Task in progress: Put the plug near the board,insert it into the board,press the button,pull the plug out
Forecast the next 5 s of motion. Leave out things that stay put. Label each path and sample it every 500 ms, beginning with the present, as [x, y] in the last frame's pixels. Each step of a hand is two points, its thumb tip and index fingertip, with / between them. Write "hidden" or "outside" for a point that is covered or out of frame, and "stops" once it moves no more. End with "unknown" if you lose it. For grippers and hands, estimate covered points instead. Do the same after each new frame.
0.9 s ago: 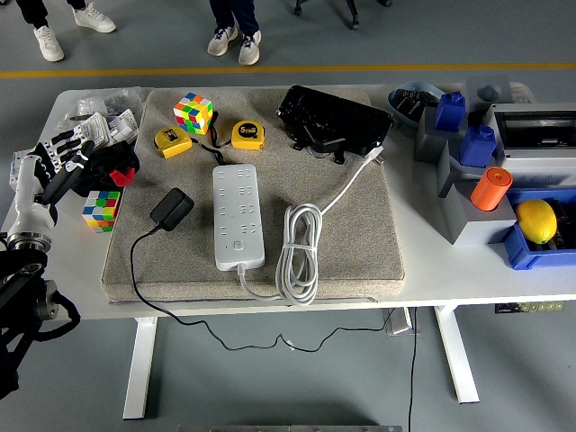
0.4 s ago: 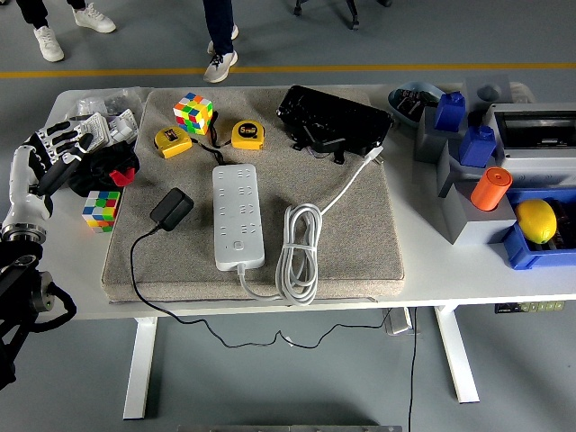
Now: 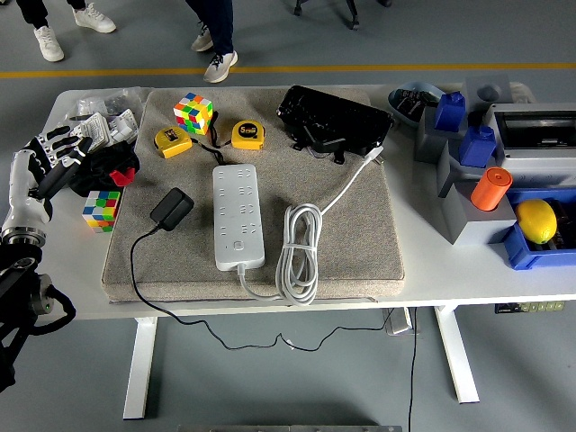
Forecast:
left robot hand: [88, 139]/[68, 129] [91, 140]/[73, 131] [90, 138]/[73, 128] [88, 136]/[71, 127] [88, 137]/[72, 128] [87, 134]/[71, 125] [85, 131]/[69, 122] stops

